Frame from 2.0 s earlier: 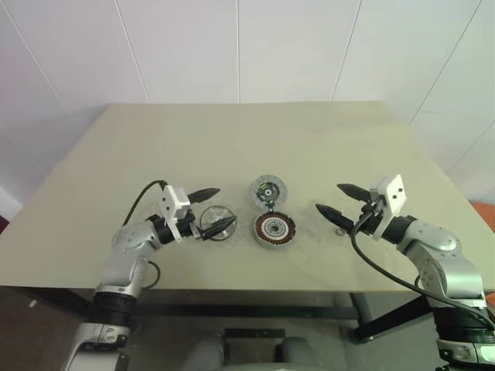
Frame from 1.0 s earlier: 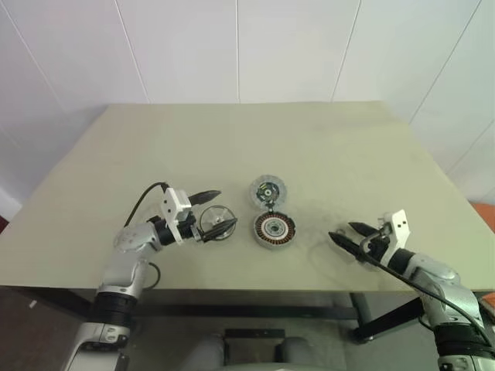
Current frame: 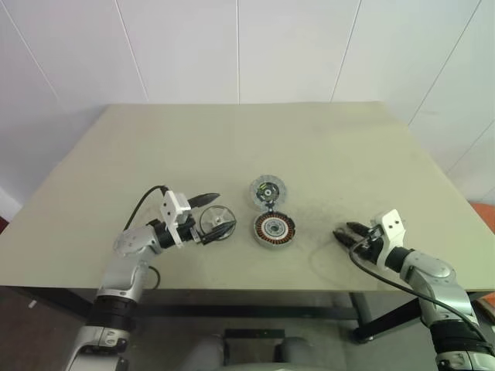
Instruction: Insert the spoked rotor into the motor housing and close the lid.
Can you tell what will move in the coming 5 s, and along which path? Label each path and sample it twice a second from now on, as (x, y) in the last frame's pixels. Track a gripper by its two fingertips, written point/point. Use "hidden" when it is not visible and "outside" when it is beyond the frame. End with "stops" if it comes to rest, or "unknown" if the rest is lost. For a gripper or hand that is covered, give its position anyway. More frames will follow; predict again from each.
small metal bearing: (340, 231) (323, 201) (301, 183) (285, 207) (272, 226) stops
right gripper: (346, 223)/(333, 232) (327, 196)/(319, 202) (304, 179)/(298, 185) (287, 203)/(282, 209) (273, 223)/(268, 228) (274, 223)/(269, 228) (275, 223)/(270, 229) (274, 223)/(270, 229) (274, 223)/(269, 229) (275, 223)/(270, 229) (276, 219)/(268, 233)

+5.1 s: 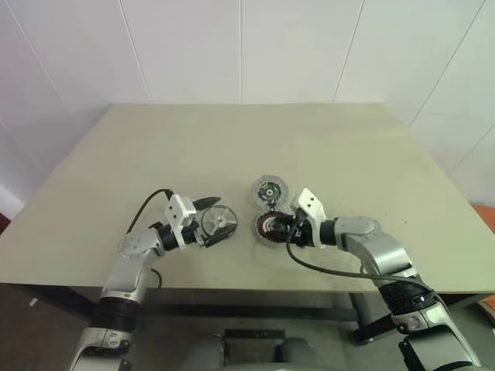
silver spoked rotor: (218, 223) (218, 223) (218, 223) (218, 223) (218, 223) (220, 223) (222, 222) (225, 222) (231, 220) (240, 204) (266, 202)
left gripper: (221, 198)/(237, 225) (221, 197)/(238, 223) (221, 197)/(238, 223) (217, 197)/(234, 221) (201, 205)/(216, 219) (194, 228)/(197, 230) (203, 220)/(206, 222) (216, 212)/(218, 215) (218, 214)/(220, 217) (224, 200)/(225, 204) (250, 198)/(250, 202)
right gripper: (276, 219)/(268, 233) (274, 214)/(273, 216) (272, 219)/(270, 222) (270, 221)/(269, 224) (275, 205)/(273, 207) (282, 208)/(280, 210) (284, 210)/(283, 213) (291, 216)/(289, 218) (319, 230)/(318, 233) (335, 232)/(334, 234) (336, 236)/(336, 238)

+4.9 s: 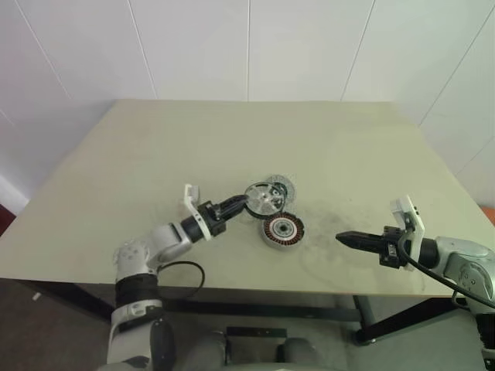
silver spoked rotor: (265, 200) (279, 213) (285, 219) (285, 222) (285, 223) (284, 225) stops
left gripper: (247, 196)/(248, 200) (263, 207)/(264, 211) (269, 212)/(269, 216) (271, 214)/(271, 219) (274, 211)/(273, 218) (277, 209)/(275, 218) (278, 202)/(283, 211) (288, 200)/(299, 212) (292, 217)/(298, 224) (294, 225)/(295, 227) (293, 221)/(294, 223)
right gripper: (336, 235)/(336, 237) (336, 241)/(336, 243) (337, 245)/(337, 247) (337, 245)/(337, 247) (337, 244)/(337, 247) (337, 243)/(336, 246) (335, 238)/(334, 241) (332, 233)/(331, 235) (330, 233)/(329, 235) stops

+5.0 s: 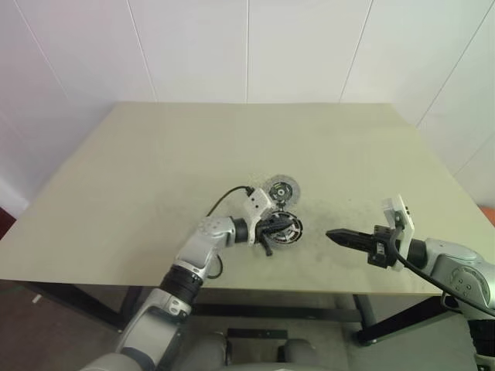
left gripper: (293, 221)/(294, 223) (285, 228)/(285, 230) (251, 217)/(252, 220) (236, 216)/(237, 218) (234, 218)/(236, 221) (233, 221)/(235, 223) (235, 222)/(237, 224) (237, 224)/(237, 226) stops
right gripper: (326, 232)/(326, 234) (317, 223)/(316, 225) (284, 231)/(283, 233) (292, 227)/(300, 247) (292, 219)/(306, 247) (288, 217)/(306, 249) (290, 221)/(307, 253) (288, 223)/(306, 254) (286, 215)/(304, 247) (288, 224)/(307, 254) (293, 230)/(302, 247)

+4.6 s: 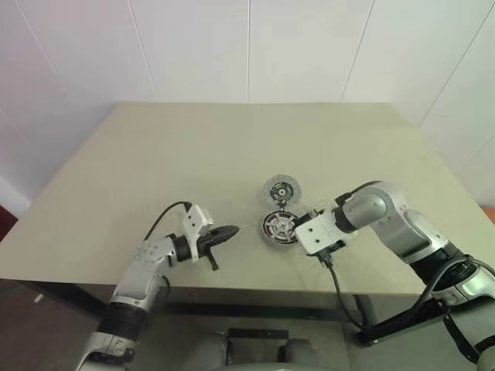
silver spoked rotor: (282, 228) (283, 227) (284, 226) (277, 226) (269, 228) (266, 229) (265, 229) (265, 229) (267, 229) (273, 224) (280, 225)
motor housing with copper coils: (282, 230) (283, 229) (284, 227) (277, 228) (269, 230) (266, 231) (265, 231) (265, 231) (267, 231) (273, 226) (280, 227)
round grey motor lid: (282, 192) (287, 190) (292, 190) (296, 196) (298, 206) (300, 204) (298, 205) (298, 205) (299, 205) (311, 227) (323, 240)
left gripper: (238, 227)/(239, 230) (239, 228)/(239, 230) (239, 228)/(240, 231) (241, 230)/(243, 232) (235, 227)/(237, 229) (216, 215)/(217, 217) (218, 215)/(219, 218) (221, 217)/(221, 220) (221, 219)/(222, 221) stops
right gripper: (292, 227)/(306, 252) (293, 231)/(301, 246) (293, 234)/(296, 241) (284, 238)/(286, 243) (268, 239)/(268, 243) (257, 235)/(256, 240) (260, 221)/(260, 224) (270, 220)/(271, 228) (281, 230)/(284, 245) (281, 233)/(284, 244) (285, 238)/(286, 244)

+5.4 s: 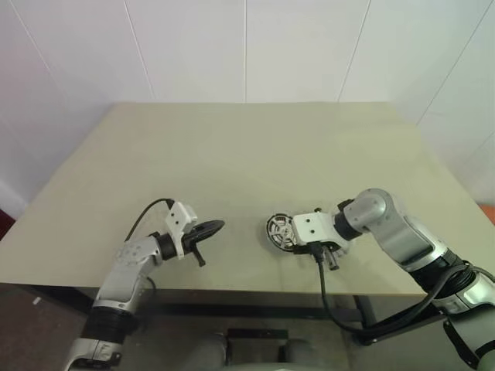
round grey motor lid: (329, 240) (326, 238) (328, 238) (327, 238) (327, 235) (320, 227) (299, 218) (279, 227) stops
left gripper: (224, 222)/(225, 224) (225, 224)/(226, 227) (229, 227)/(231, 230) (235, 227)/(236, 230) (237, 225)/(238, 227) (237, 226)/(238, 228) (241, 228)/(242, 230) (241, 227)/(243, 230) (242, 226)/(243, 228) (247, 225)/(247, 227) (248, 228)/(250, 230)
right gripper: (292, 243)/(293, 250) (286, 241)/(288, 261) (308, 197)/(308, 216) (351, 210)/(352, 217) (345, 240)/(346, 244) (329, 233)/(330, 236) (302, 219)/(302, 222) (266, 225)/(267, 227) (271, 222)/(271, 224) (291, 219)/(290, 221) (292, 219)/(277, 234)

